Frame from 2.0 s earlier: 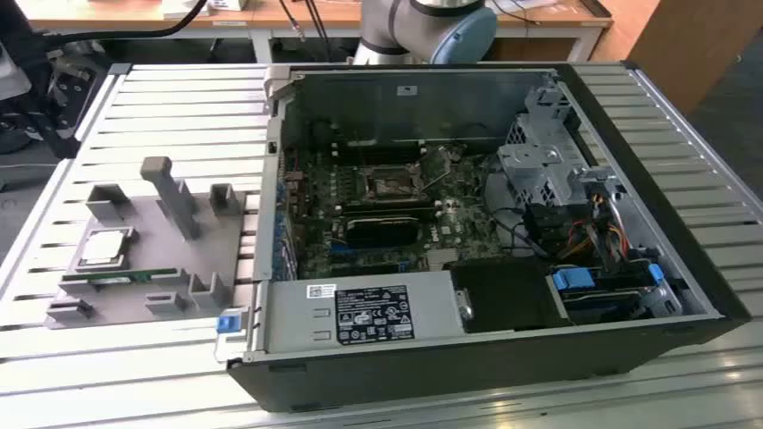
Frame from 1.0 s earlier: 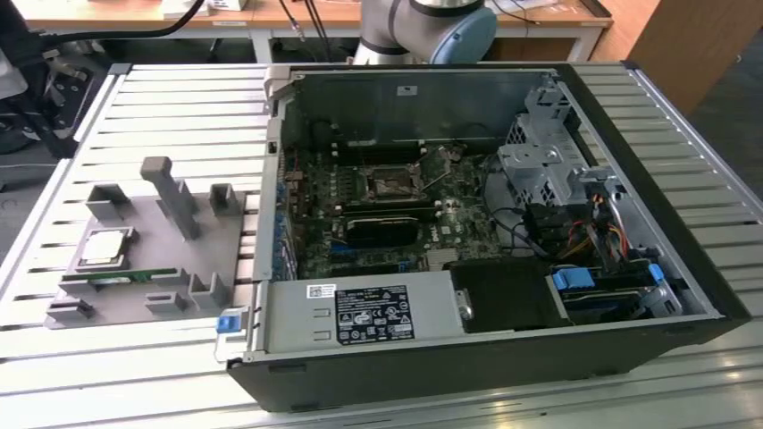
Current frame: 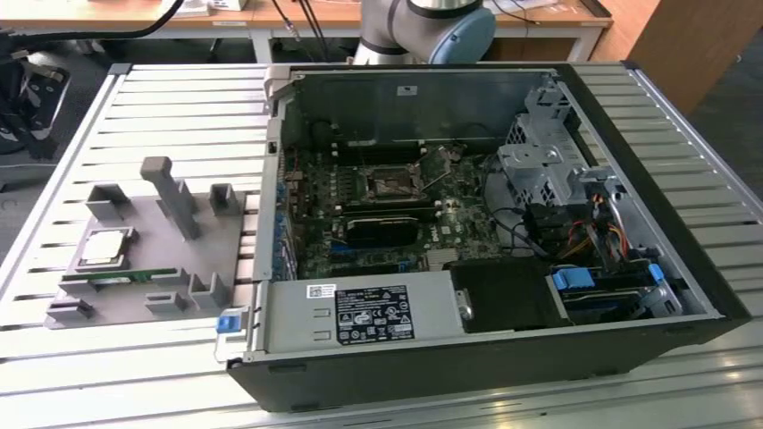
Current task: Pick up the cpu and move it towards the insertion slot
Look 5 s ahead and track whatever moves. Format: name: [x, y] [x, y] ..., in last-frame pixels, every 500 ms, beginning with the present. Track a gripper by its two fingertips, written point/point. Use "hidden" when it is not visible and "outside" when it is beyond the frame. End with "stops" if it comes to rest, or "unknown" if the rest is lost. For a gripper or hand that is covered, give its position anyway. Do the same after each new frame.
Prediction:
black two-finger gripper: [43, 155]/[50, 135] [33, 157]/[42, 141] [21, 159]/[38, 149] [10, 162]/[38, 157] [6, 165]/[46, 160] [2, 168]/[55, 162] [0, 171]/[60, 164] [0, 172]/[62, 166] stops

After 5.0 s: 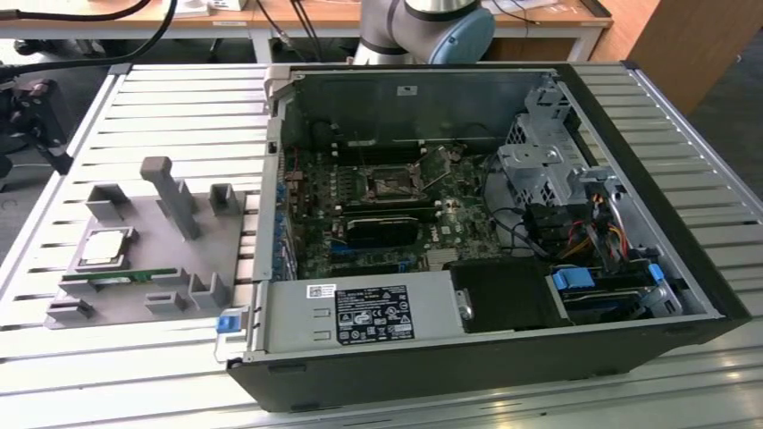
black two-finger gripper: [4, 175]/[66, 170] [4, 176]/[66, 171] [5, 177]/[66, 173] [6, 179]/[67, 174] [7, 180]/[68, 175] [8, 181]/[68, 177] [9, 182]/[69, 178] [11, 183]/[70, 180] [12, 184]/[71, 182] stops

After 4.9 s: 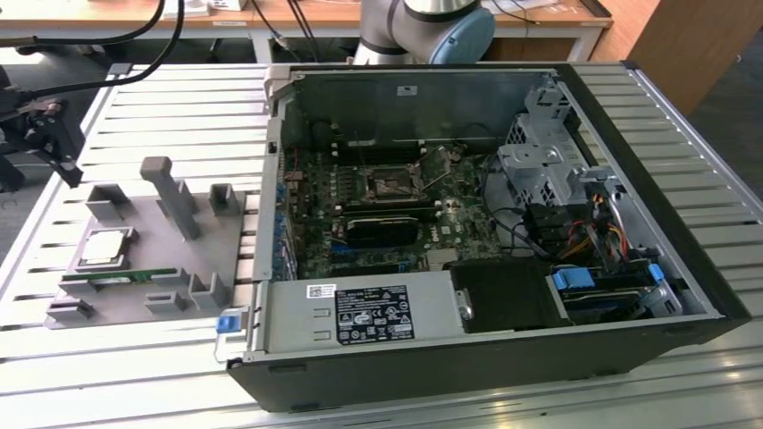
black two-finger gripper: [14, 188]/[74, 185] [17, 191]/[76, 188] [18, 194]/[78, 190] [20, 197]/[80, 193] [21, 199]/[81, 194] [22, 200]/[82, 196] [23, 201]/[83, 197] [24, 203]/[84, 199] stops

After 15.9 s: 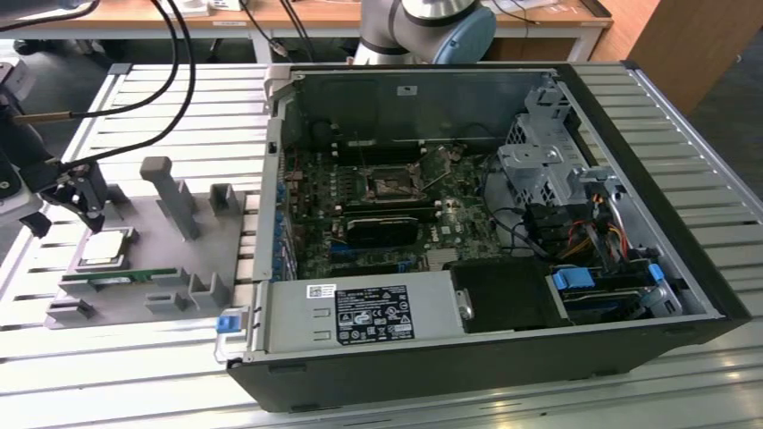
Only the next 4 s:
black two-finger gripper: [42, 235]/[97, 230] [43, 237]/[98, 232] [44, 239]/[99, 234] [45, 241]/[100, 236] [47, 242]/[102, 238] [52, 245]/[106, 240] [59, 243]/[112, 238] [63, 243]/[118, 239] [64, 244]/[122, 241]

